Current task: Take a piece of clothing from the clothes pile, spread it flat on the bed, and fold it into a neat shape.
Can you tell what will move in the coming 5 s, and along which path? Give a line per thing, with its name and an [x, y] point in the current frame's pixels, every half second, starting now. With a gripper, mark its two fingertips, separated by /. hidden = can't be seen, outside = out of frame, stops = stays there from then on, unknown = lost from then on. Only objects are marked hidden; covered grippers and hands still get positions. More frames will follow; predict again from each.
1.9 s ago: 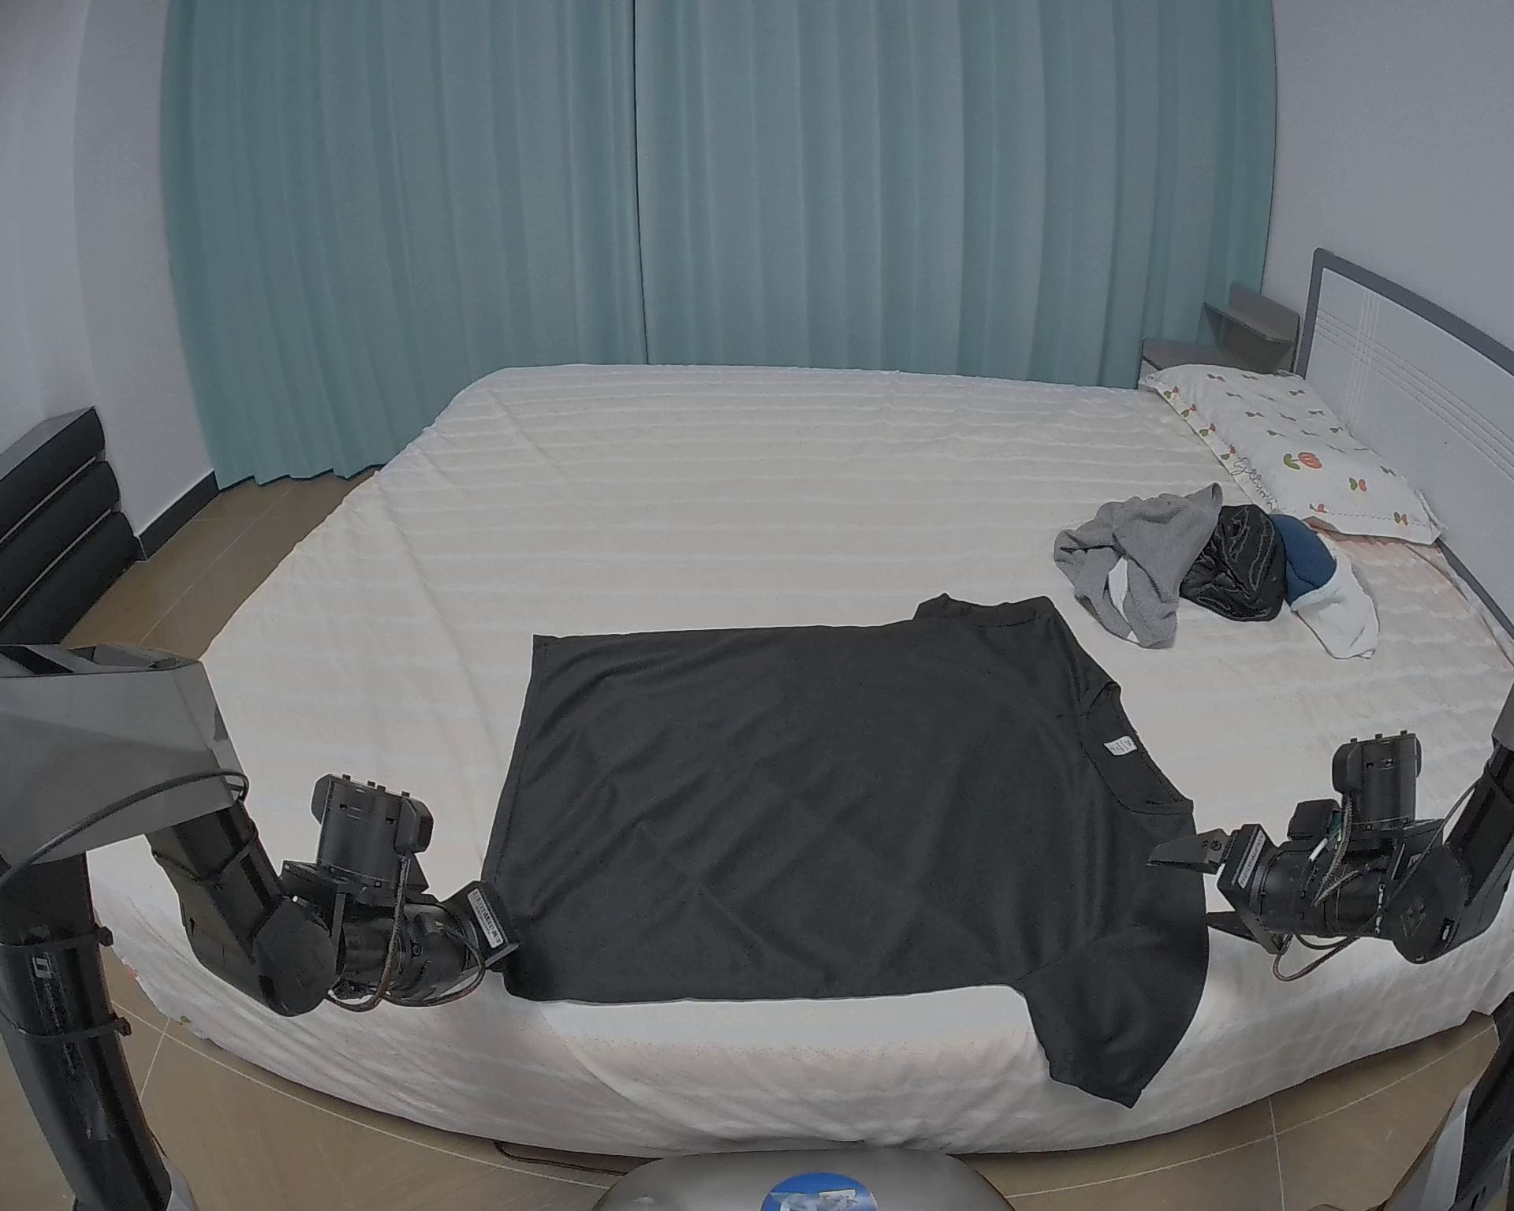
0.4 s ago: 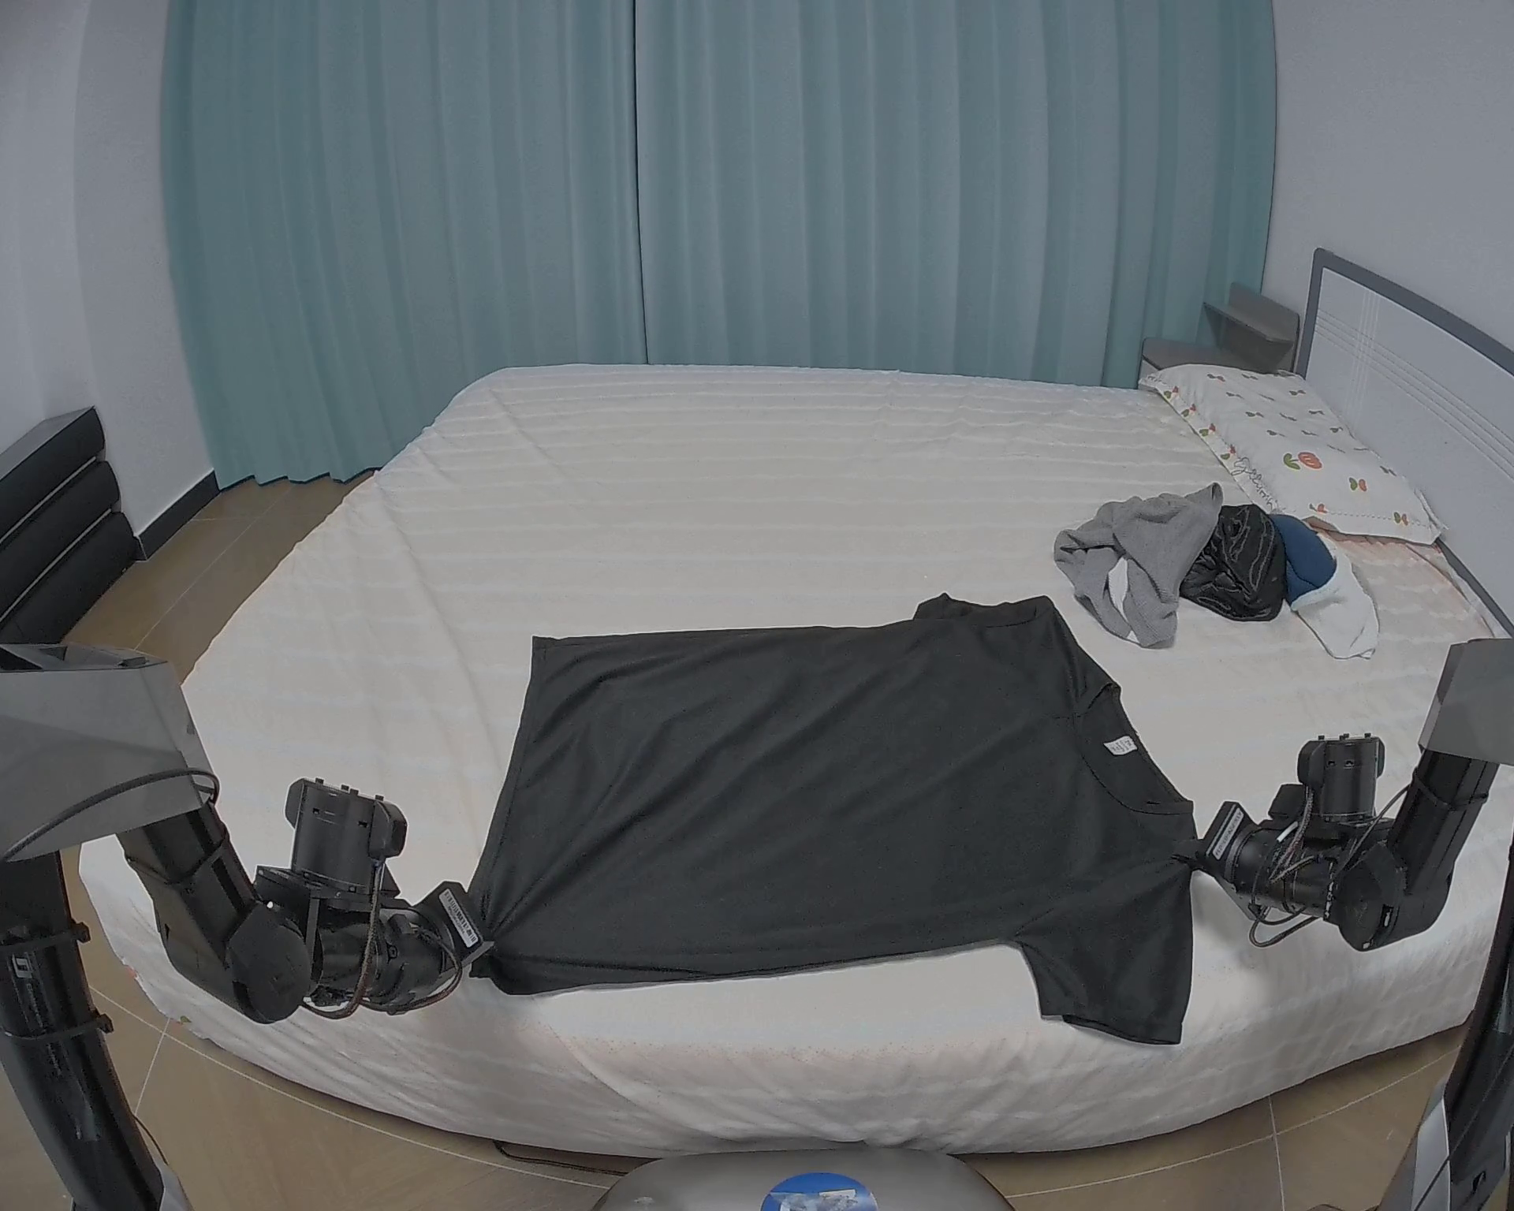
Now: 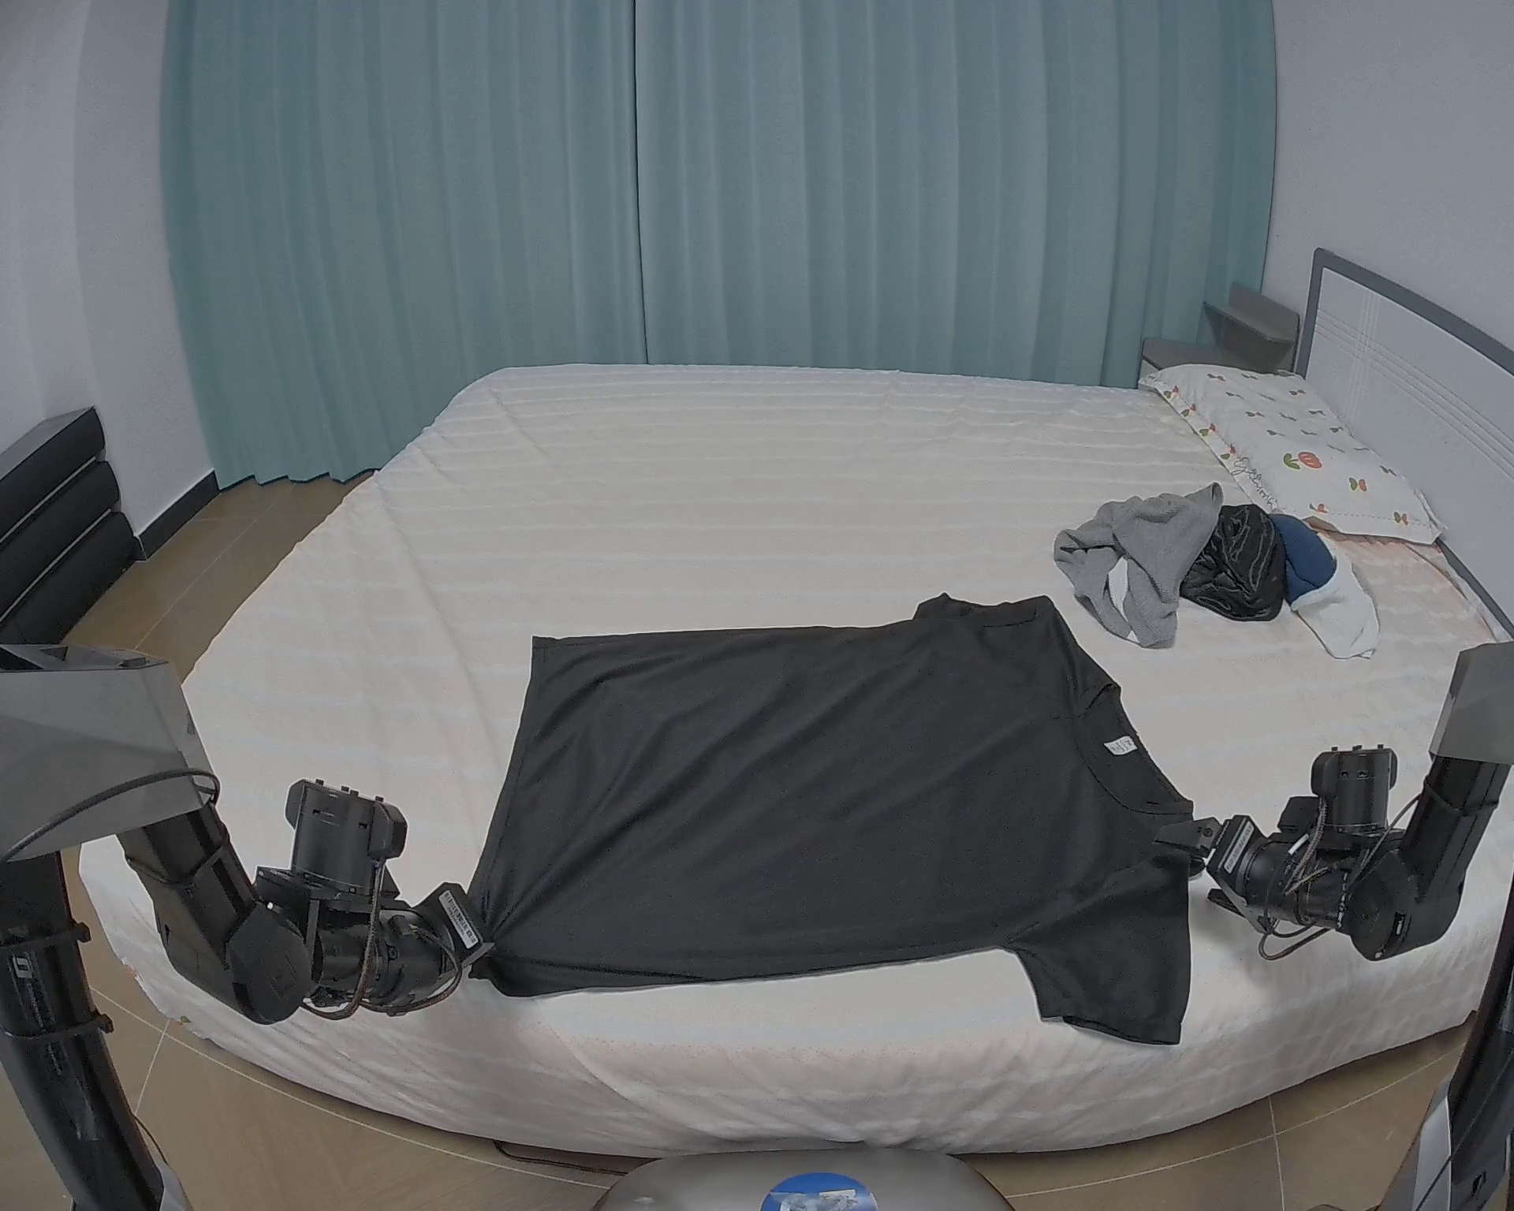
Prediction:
black t-shirt: [856, 804] [856, 804] [856, 804] [858, 810] [859, 816] [861, 832] [862, 849] [863, 866] [866, 885] [871, 859] [866, 841]
robot's left gripper: [484, 952]/[488, 949] [483, 953]/[488, 949] [483, 953]/[488, 949] [477, 955]/[481, 951] [466, 959]/[470, 955] [459, 973]/[464, 970] [471, 995]/[476, 993] [457, 1024]/[462, 1022] [448, 1049]/[454, 1049] [449, 964]/[454, 962] [466, 881]/[470, 877]
robot's right gripper: [1162, 834]/[1213, 890] [1147, 909]/[1202, 939] [1130, 928]/[1177, 953] [1171, 943]/[1174, 945] [1194, 962]/[1197, 963] [1210, 1000]/[1213, 1002] [1232, 1030]/[1236, 1031] [1241, 1052]/[1245, 1052] [1253, 1068]/[1256, 1068] [1260, 999]/[1264, 1000] [1237, 878]/[1240, 880]

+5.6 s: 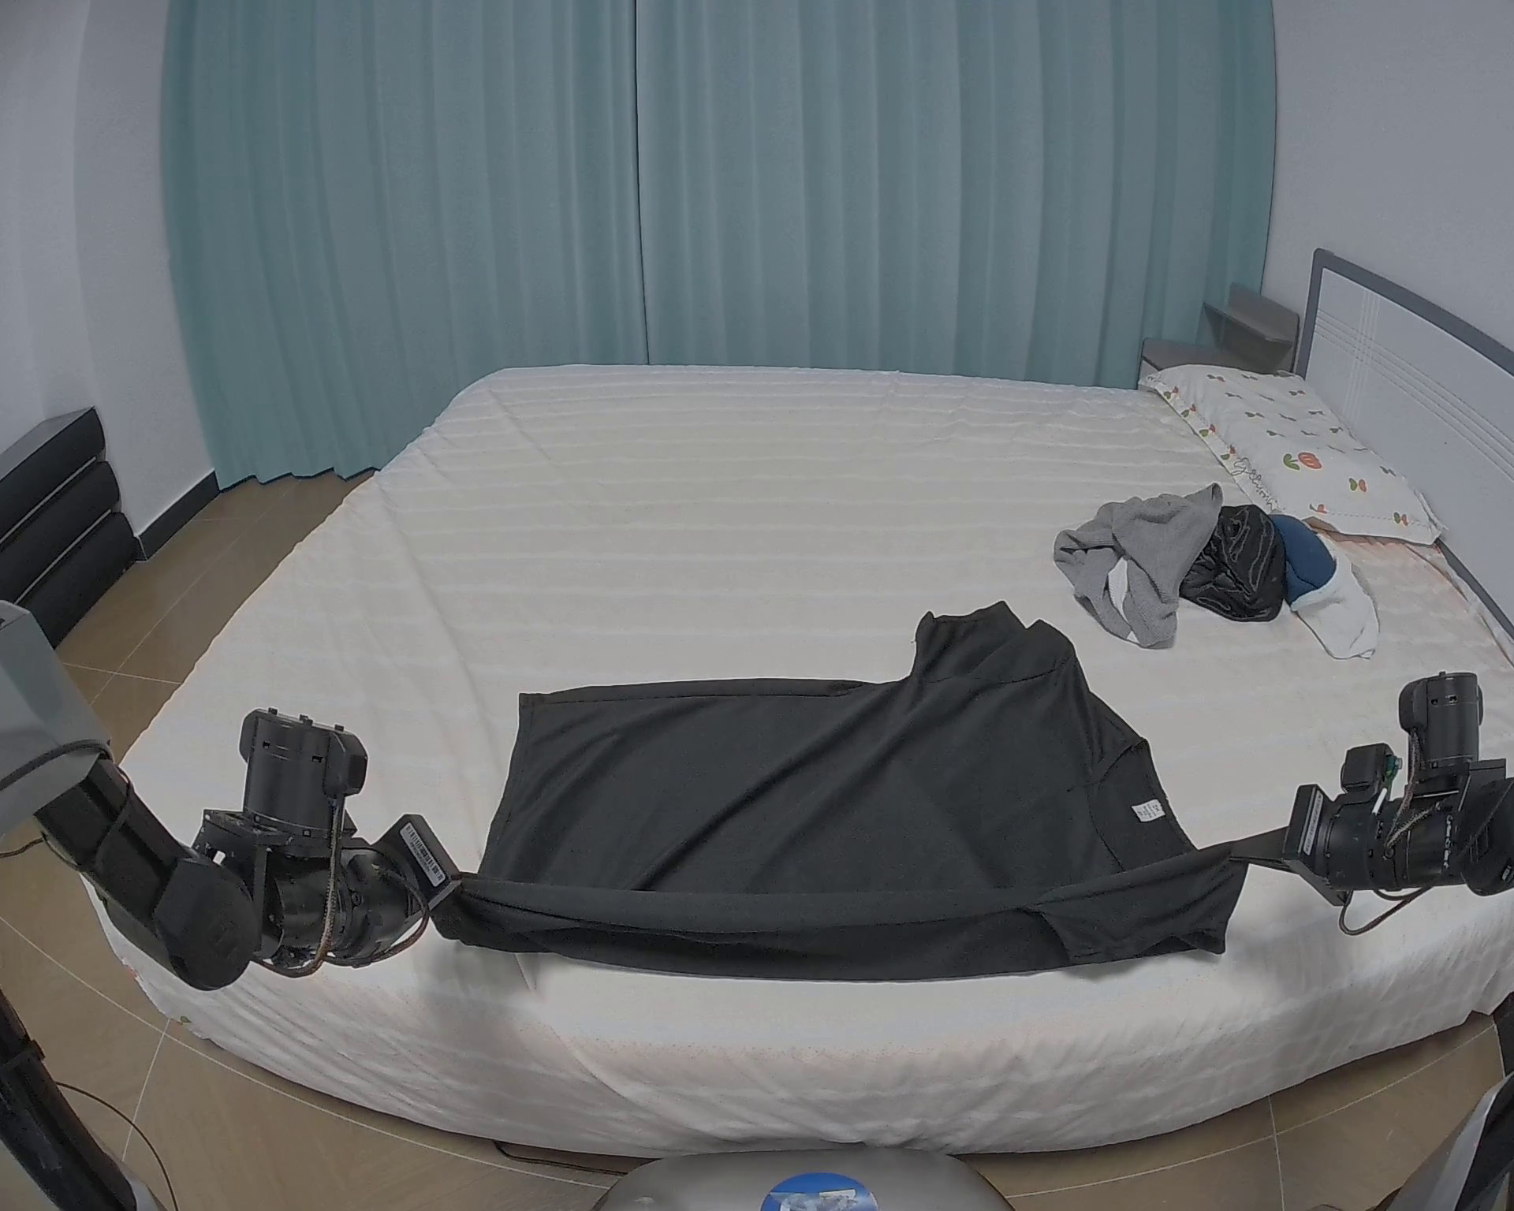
black t-shirt: [861, 821] [857, 821] [856, 819] [856, 818] [853, 837] [848, 861] [836, 869] [822, 874] stops
robot's left gripper: [447, 889]/[451, 885] [456, 868]/[460, 864] [496, 845]/[500, 840] [450, 875]/[517, 801] [420, 867]/[477, 780] [436, 886]/[490, 793] [465, 959]/[542, 881] [444, 945]/[520, 873] [417, 843]/[459, 750] [419, 889]/[476, 812] [419, 896]/[479, 828]
robot's right gripper: [1237, 848]/[1239, 850] [1229, 831]/[1232, 833] [1181, 816]/[1191, 826] [1160, 802]/[1211, 864] [1180, 819]/[1226, 882] [1174, 843]/[1221, 904] [1173, 850]/[1221, 911] stops

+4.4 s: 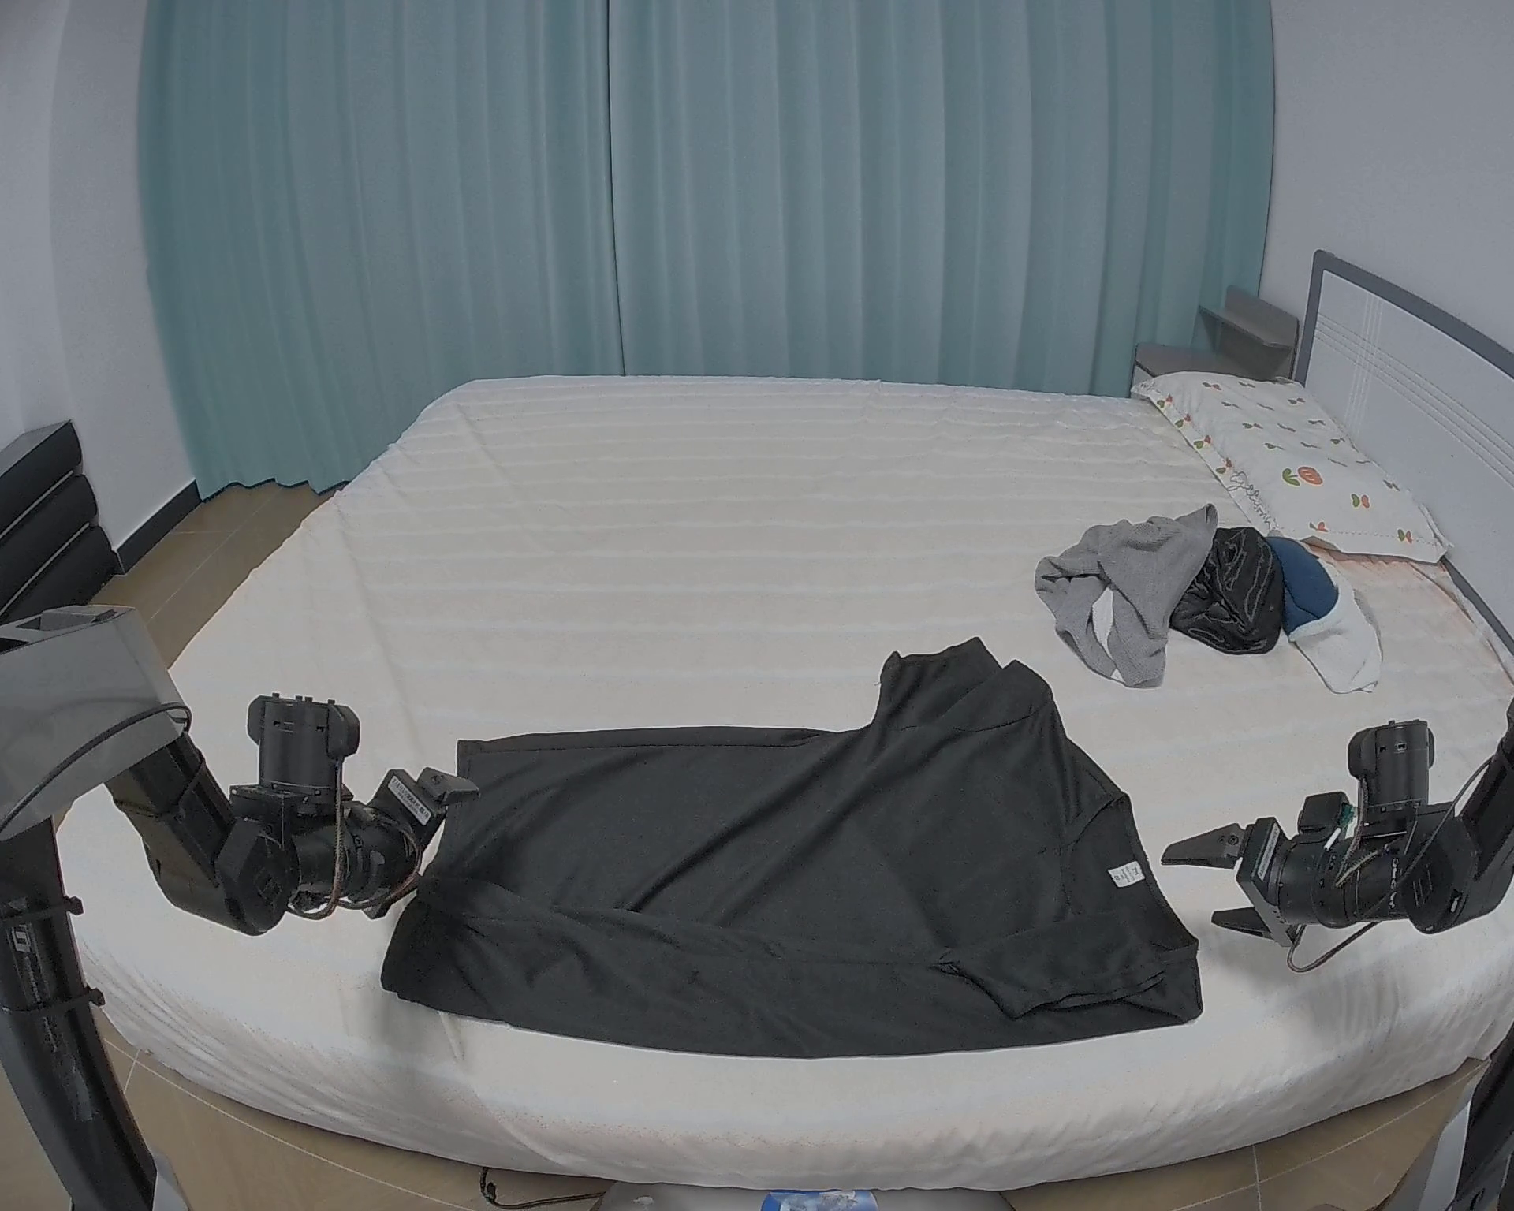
robot's left gripper: [422, 877]/[474, 795] [415, 898]/[476, 827] [439, 871]/[442, 867] [423, 859]/[427, 855] [411, 887]/[469, 815] [405, 909]/[470, 846] [437, 884]/[443, 878] [420, 869]/[424, 865] [407, 885]/[425, 864] [407, 910]/[470, 848] [424, 908]/[491, 858]

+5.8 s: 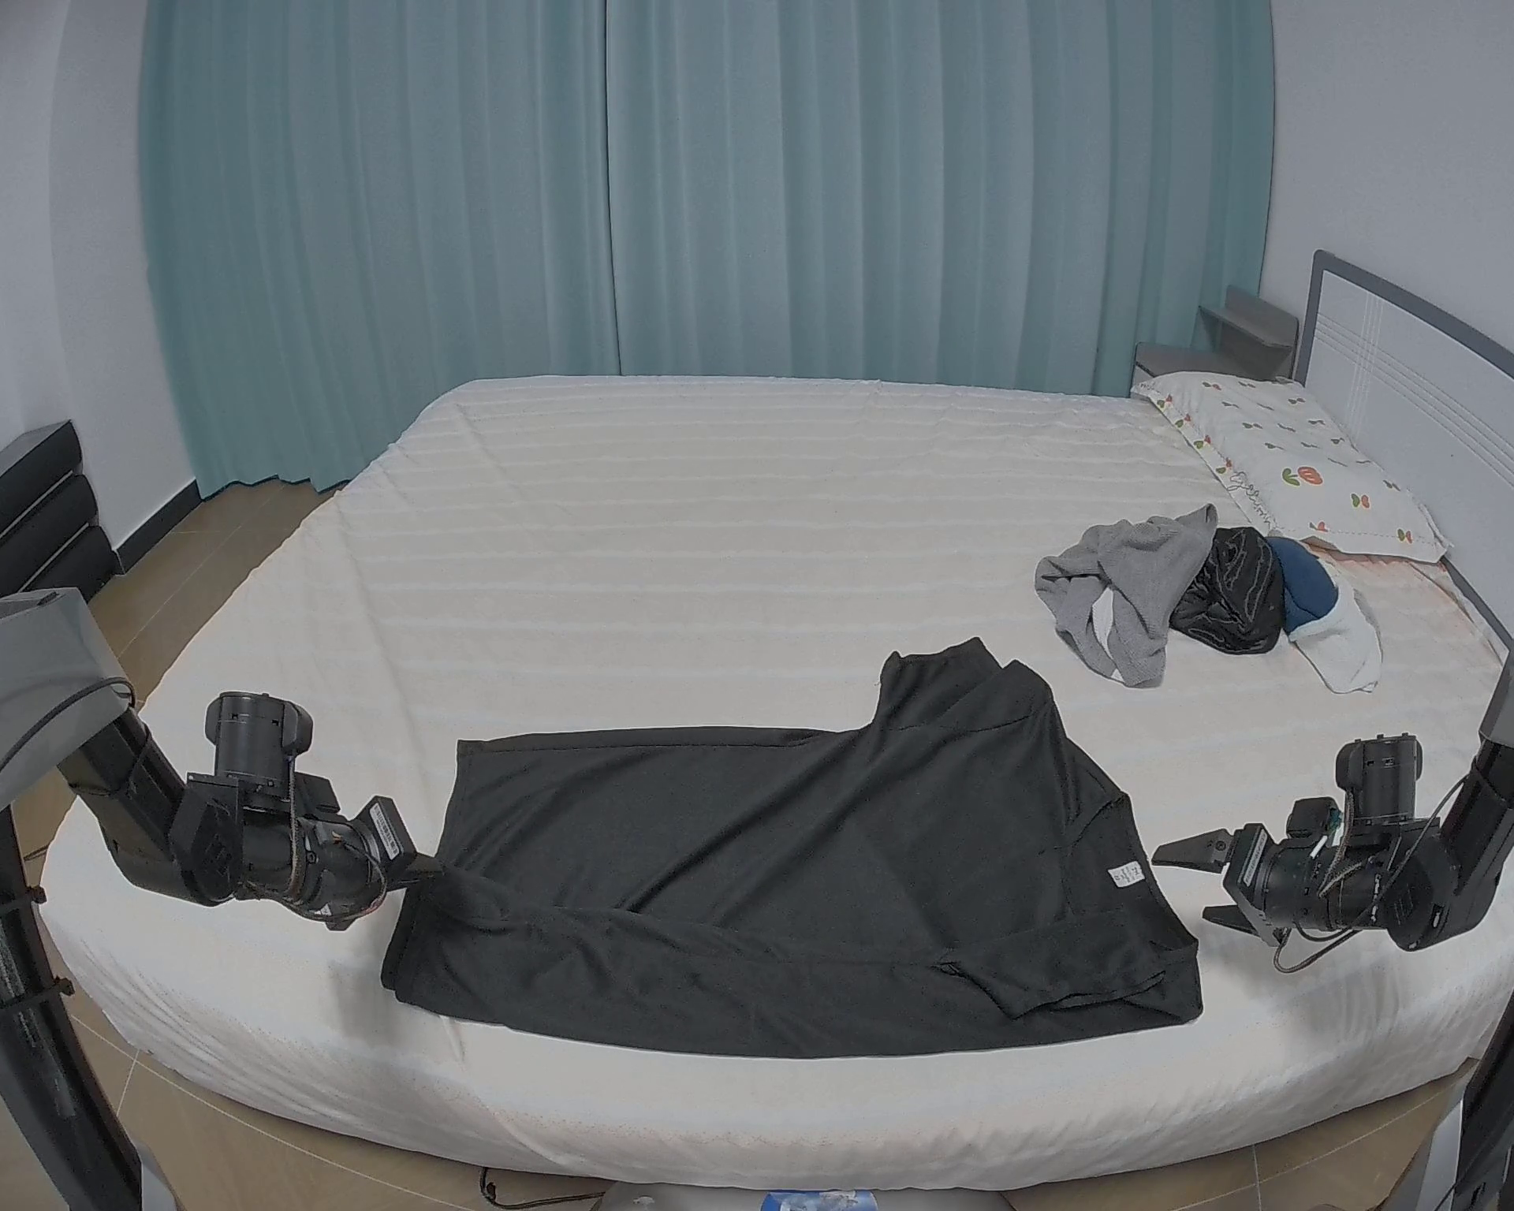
robot's left gripper: [435, 875]/[439, 872] [417, 859]/[420, 855] [412, 866]/[415, 861] [408, 865]/[411, 860] [386, 877]/[389, 872] [364, 909]/[367, 904] [350, 946]/[353, 942] [345, 980]/[349, 975] [361, 945]/[364, 940] [388, 925]/[392, 921] [405, 904]/[409, 901]
robot's right gripper: [1157, 854]/[1206, 909] [1119, 836]/[1172, 884] [1080, 898]/[1140, 932] [1125, 922]/[1128, 923] [1162, 902]/[1164, 904] [1203, 908]/[1206, 910] [1223, 913]/[1225, 915] [1225, 935]/[1227, 936] [1202, 919]/[1205, 921] [1170, 895]/[1172, 897] [1143, 889]/[1146, 891]

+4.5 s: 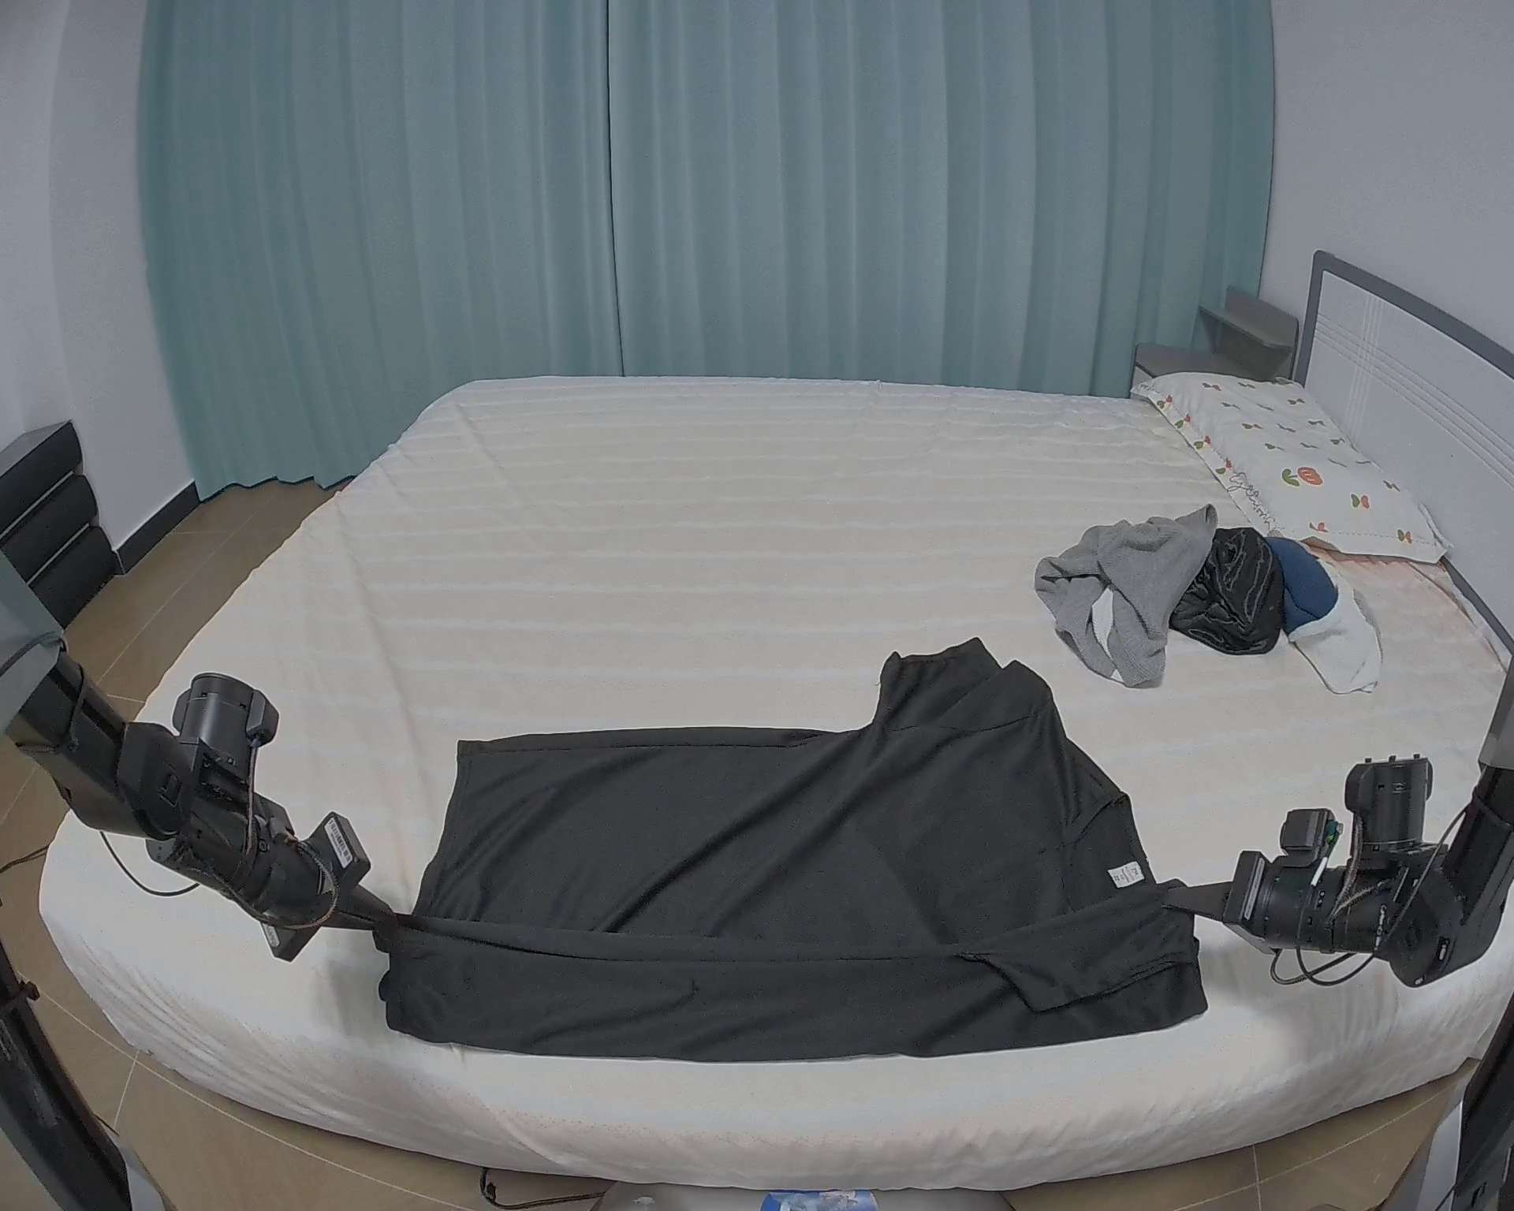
robot's left gripper: [388, 925]/[392, 921] [405, 904]/[409, 901] [403, 927]/[445, 888] [381, 946]/[449, 871] [378, 955]/[441, 877] stops
robot's right gripper: [1170, 895]/[1172, 897] [1143, 889]/[1146, 891] [1115, 883]/[1159, 915] [1116, 841]/[1167, 898] [1047, 897]/[1102, 975] [1034, 909]/[1089, 986] [1047, 916]/[1103, 990] [1056, 926]/[1104, 989] [1088, 955]/[1091, 959] [1075, 947]/[1106, 985] [1095, 874]/[1146, 953]

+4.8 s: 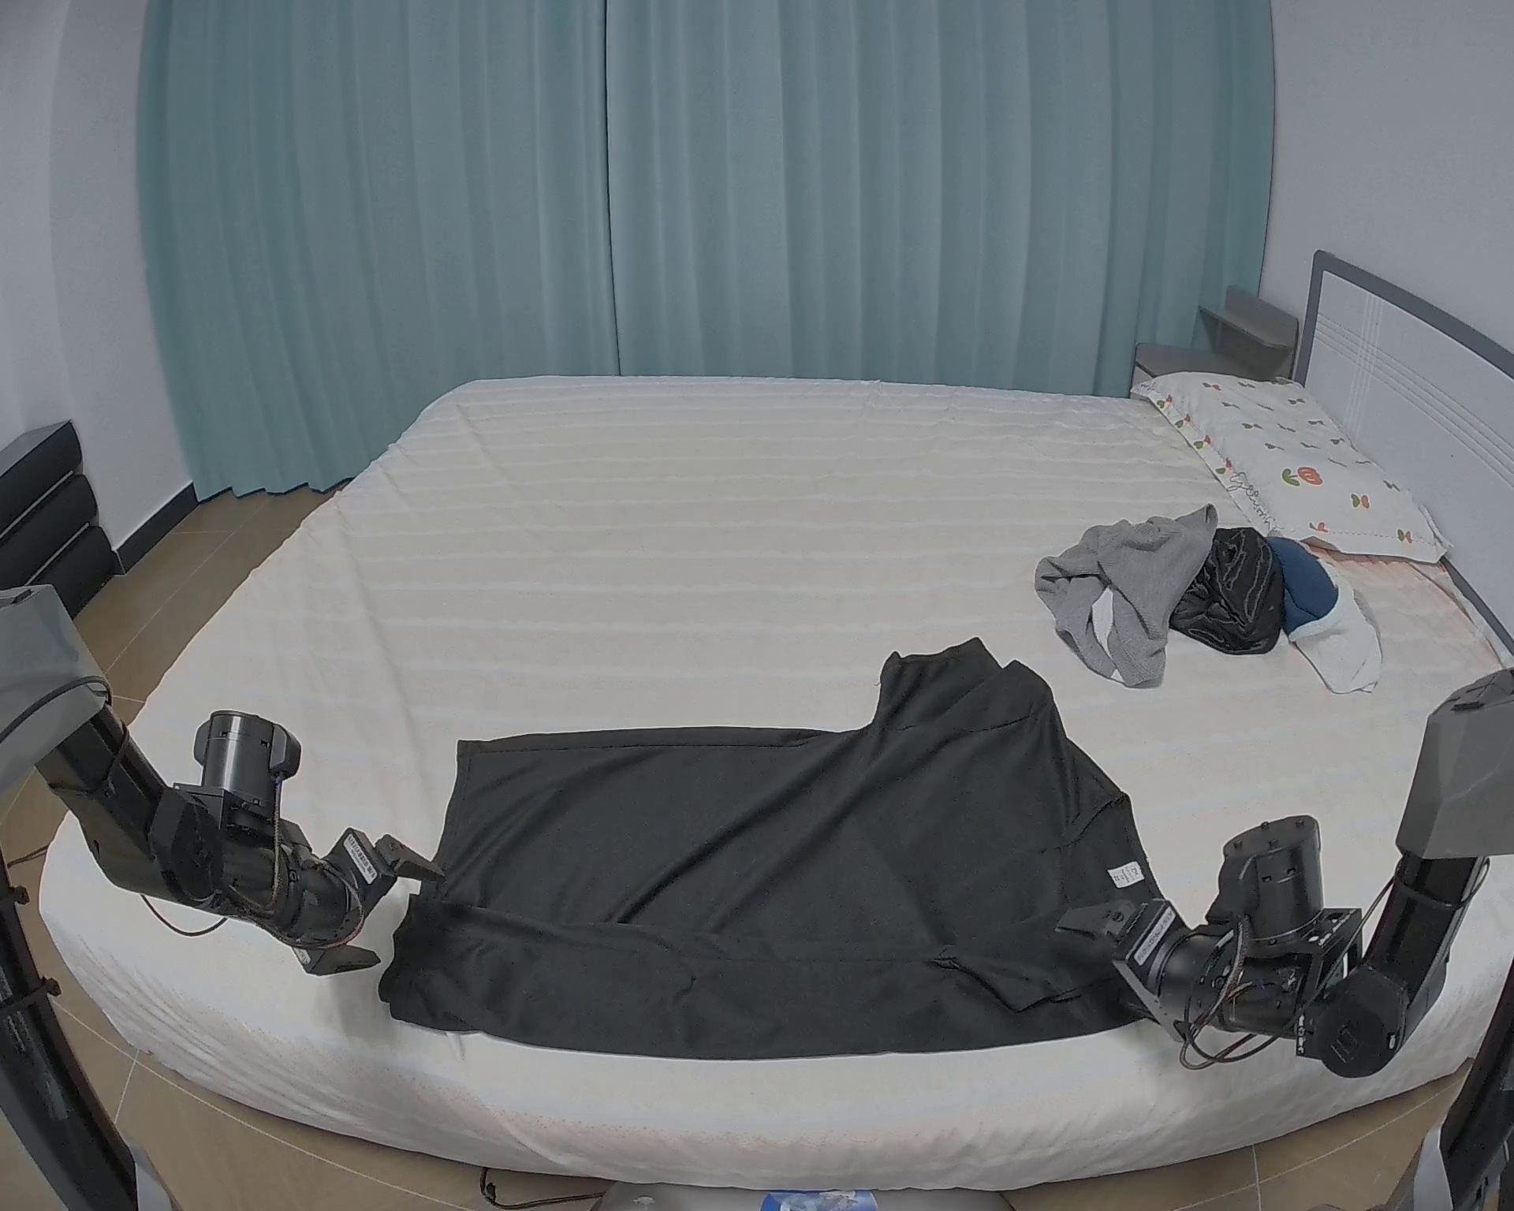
robot's left gripper: [377, 959]/[440, 882] [377, 959]/[440, 882] [377, 959]/[440, 882] [377, 959]/[439, 882] [375, 955]/[433, 871] [377, 955]/[435, 871] [393, 958]/[453, 872] [390, 936]/[449, 848] [405, 804]/[459, 717] [437, 753]/[498, 696] [452, 775]/[500, 734]
robot's right gripper: [1068, 920]/[1125, 993] [1097, 841]/[1144, 924] [1070, 893]/[1124, 964] [1102, 873]/[1153, 948] [1114, 857]/[1160, 934] [1112, 854]/[1159, 931] [1112, 854]/[1159, 931] [1109, 854]/[1157, 931] [1101, 853]/[1148, 930] [1092, 863]/[1140, 939] [1090, 863]/[1139, 937]

